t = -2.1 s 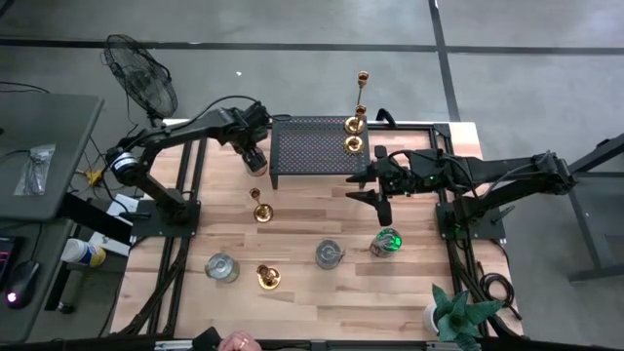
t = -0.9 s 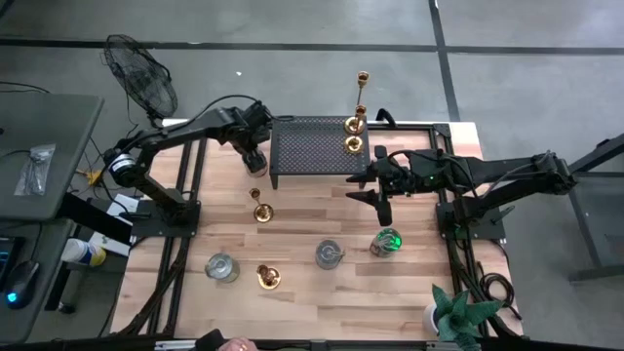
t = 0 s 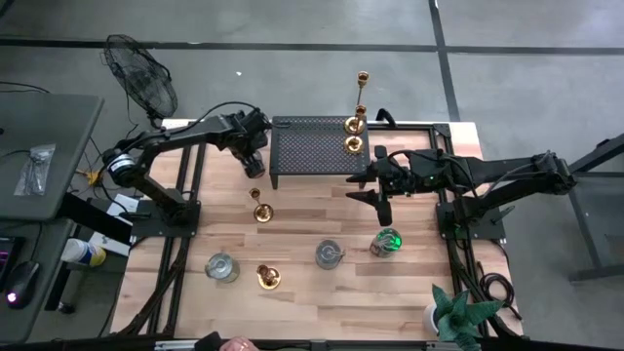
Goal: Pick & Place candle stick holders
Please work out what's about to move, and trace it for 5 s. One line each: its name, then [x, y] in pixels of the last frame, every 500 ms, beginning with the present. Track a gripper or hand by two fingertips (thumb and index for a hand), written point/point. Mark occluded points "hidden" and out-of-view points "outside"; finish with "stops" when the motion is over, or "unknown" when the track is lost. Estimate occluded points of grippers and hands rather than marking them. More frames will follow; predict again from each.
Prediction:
orange candle in lidded glass jar: [254, 165] [249, 169] [248, 170] [248, 155] [248, 141] [249, 127] [273, 122] [297, 118] [309, 118] stops
hand on the right: [221, 349]/[227, 343] [221, 349]/[227, 343] [220, 349]/[226, 343] [210, 349]/[217, 342] [200, 349]/[209, 341] [190, 349]/[200, 339] [222, 349]/[232, 340] [254, 349]/[265, 340] [274, 348]/[284, 338] [280, 347]/[289, 335] [282, 347]/[290, 334]
robot's left gripper: [249, 151]/[258, 169] [245, 156]/[254, 174] [243, 158]/[251, 175] [242, 155]/[250, 172] [239, 143]/[249, 160] [241, 112]/[252, 131] [267, 100]/[268, 124] [297, 100]/[293, 123] [309, 105]/[305, 128] stops

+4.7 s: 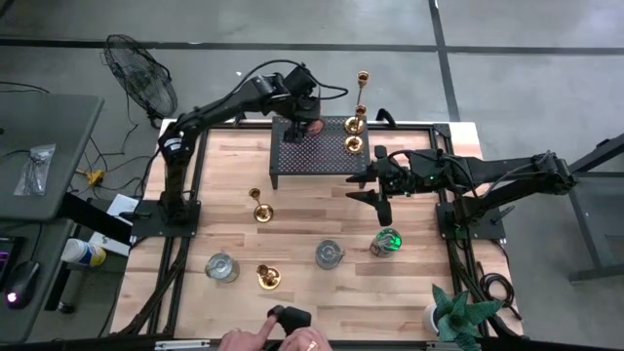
hand on the left: [266, 348]/[274, 316] [268, 348]/[275, 315] [269, 348]/[277, 315] [271, 348]/[279, 314] [276, 347]/[284, 313] [277, 347]/[284, 317] [279, 347]/[281, 319] [281, 347]/[279, 320] [278, 348]/[277, 319] [270, 349]/[271, 320] [263, 349]/[267, 321]
robot's left gripper: [310, 107]/[307, 130] [311, 108]/[308, 130] [312, 108]/[309, 131] [314, 107]/[311, 132] [317, 106]/[315, 131] [318, 106]/[316, 131] [316, 104]/[319, 128] [319, 107]/[322, 131] [318, 104]/[322, 129] [318, 102]/[322, 127] [311, 100]/[316, 125]

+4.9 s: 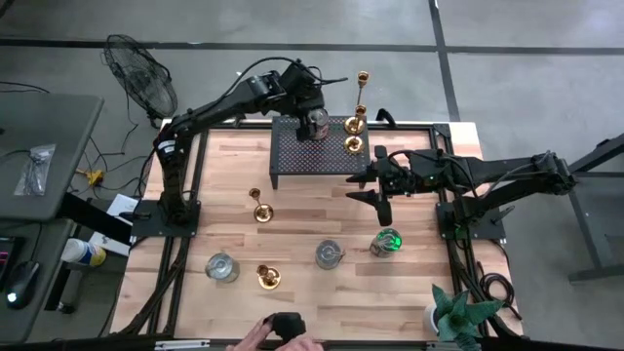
robot's left gripper: [315, 100]/[319, 125] [288, 104]/[295, 129] [257, 122]/[265, 147] [228, 139]/[237, 163] [224, 173]/[229, 196] [220, 191]/[225, 213] [214, 213]/[223, 233] [213, 237]/[227, 256] [216, 251]/[231, 271] [215, 254]/[230, 274] [213, 255]/[228, 276]

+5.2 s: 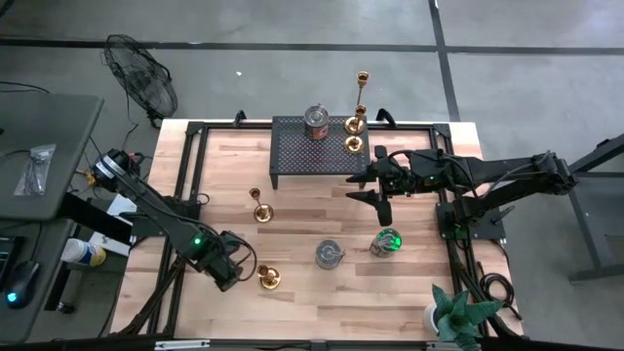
pale candle in lidded glass jar: hidden hidden hidden hidden hidden hidden hidden [230, 235] [259, 202] [269, 168] [276, 149]
robot's left gripper: [213, 256]/[227, 277] [216, 257]/[228, 279] [217, 258]/[228, 281] [216, 259]/[227, 282] [217, 260]/[227, 281] [215, 261]/[226, 282] [209, 250]/[220, 272] [228, 221]/[240, 243] [245, 185]/[254, 207] [257, 149]/[265, 171] [265, 135]/[273, 156]

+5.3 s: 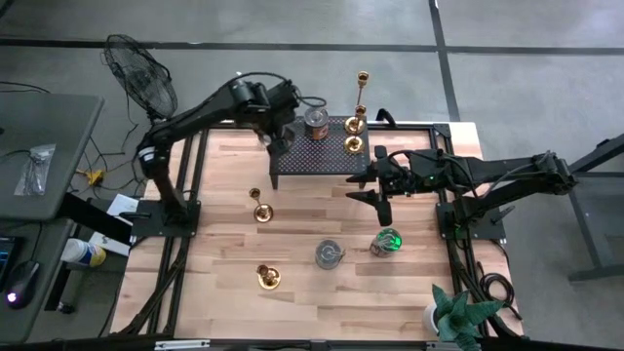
pale candle in lidded glass jar: [281, 138] [285, 129] [289, 125] [291, 126] [292, 127] [292, 127] [292, 127] stops
hand on the left: outside [240, 349]/[223, 343] [243, 349]/[227, 341] [246, 349]/[231, 340] [247, 349]/[232, 339] [248, 349]/[233, 338] [249, 349]/[235, 337] [251, 349]/[238, 336] [255, 349]/[244, 338] stops
hand on the right: outside [270, 349]/[277, 342] [275, 349]/[278, 340] [279, 349]/[280, 338] [280, 349]/[281, 336] [283, 348]/[283, 337] [283, 348]/[282, 338] [284, 349]/[284, 340] [288, 349]/[285, 342] [294, 349]/[287, 341] outside
robot's left gripper: [271, 123]/[281, 143] [272, 113]/[283, 133] [275, 110]/[287, 129] [277, 114]/[288, 133] [280, 115]/[291, 133] [279, 115]/[290, 134] [282, 112]/[293, 132] [283, 112]/[294, 132] [292, 119]/[300, 139] stops

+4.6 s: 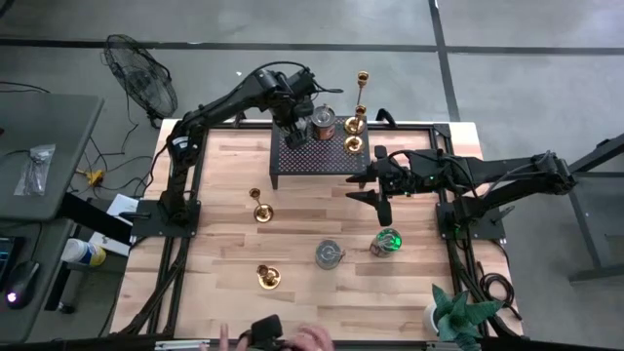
robot's left gripper: [290, 120]/[298, 140] [292, 116]/[301, 136] [290, 116]/[299, 137] [286, 117]/[297, 136] [281, 114]/[292, 134] [267, 106]/[280, 127] [257, 111]/[269, 134] [250, 125]/[261, 150] [235, 157]/[243, 180] [233, 181]/[237, 204] [242, 191]/[244, 216]

